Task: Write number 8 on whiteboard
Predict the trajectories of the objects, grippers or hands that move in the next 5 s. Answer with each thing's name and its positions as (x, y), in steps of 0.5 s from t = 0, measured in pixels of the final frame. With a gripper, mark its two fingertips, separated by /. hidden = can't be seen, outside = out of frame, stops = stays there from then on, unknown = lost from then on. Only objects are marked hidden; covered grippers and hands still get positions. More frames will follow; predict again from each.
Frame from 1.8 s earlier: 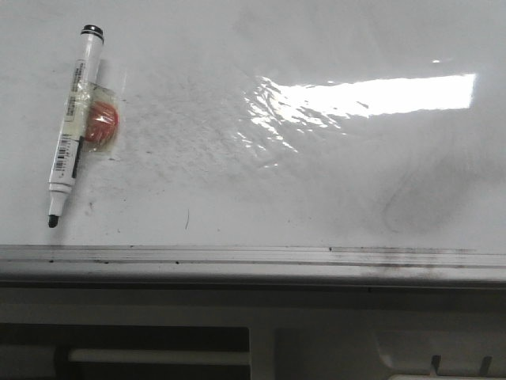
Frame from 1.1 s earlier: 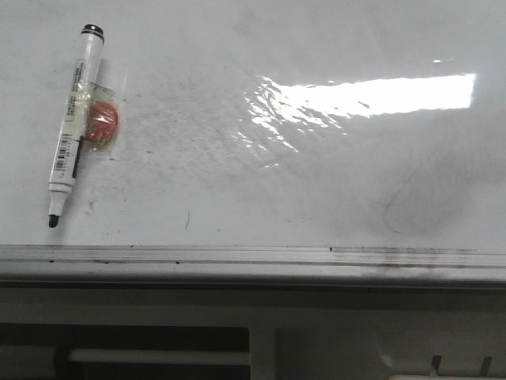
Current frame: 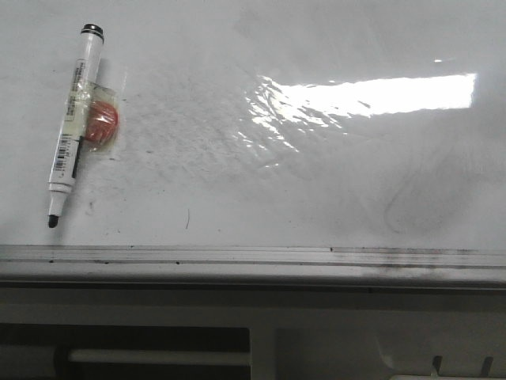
white marker with taped red magnet: (77, 123) (79, 123) (108, 112) (117, 4) (112, 2) (301, 15) hidden hidden hidden (391, 16) (395, 9)
black robot gripper: outside (92, 180)/(76, 179) (101, 199)/(87, 197) (134, 91)/(144, 93) (128, 85)/(144, 89) (310, 27)/(305, 30) outside outside outside (419, 9)/(379, 13) outside

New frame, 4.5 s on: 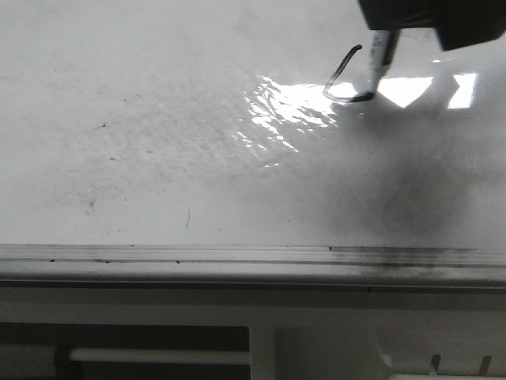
white marker with taped red magnet: (391, 16) (395, 9) (393, 4) (363, 4) (305, 7) (248, 10) (198, 18) (182, 46) (166, 82) (188, 67) (189, 73)
black robot gripper: (419, 9)/(379, 13) outside outside outside outside outside (282, 69)/(249, 83) (249, 159)/(223, 163) (206, 169)/(188, 168) (218, 131)/(198, 131) (189, 86)/(143, 98)

